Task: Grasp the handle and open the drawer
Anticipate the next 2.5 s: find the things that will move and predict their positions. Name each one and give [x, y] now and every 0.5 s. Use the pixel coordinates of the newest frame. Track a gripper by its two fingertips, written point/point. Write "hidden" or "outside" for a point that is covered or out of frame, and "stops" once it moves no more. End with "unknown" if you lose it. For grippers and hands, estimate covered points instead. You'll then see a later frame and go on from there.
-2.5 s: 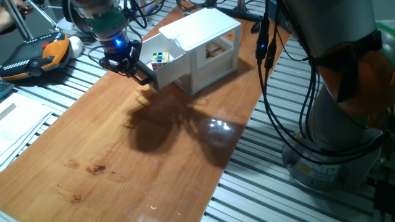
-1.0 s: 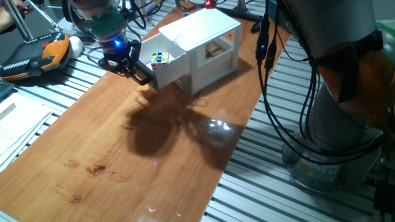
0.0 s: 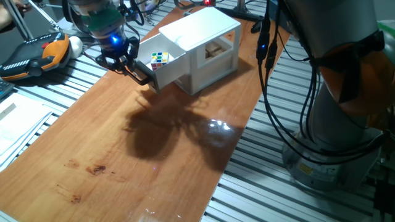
gripper: [126, 73]/[130, 71] [127, 66]/[129, 65] [129, 60]/[129, 60] [133, 54]/[133, 54] [137, 53]/[137, 53] [139, 54]/[139, 54]

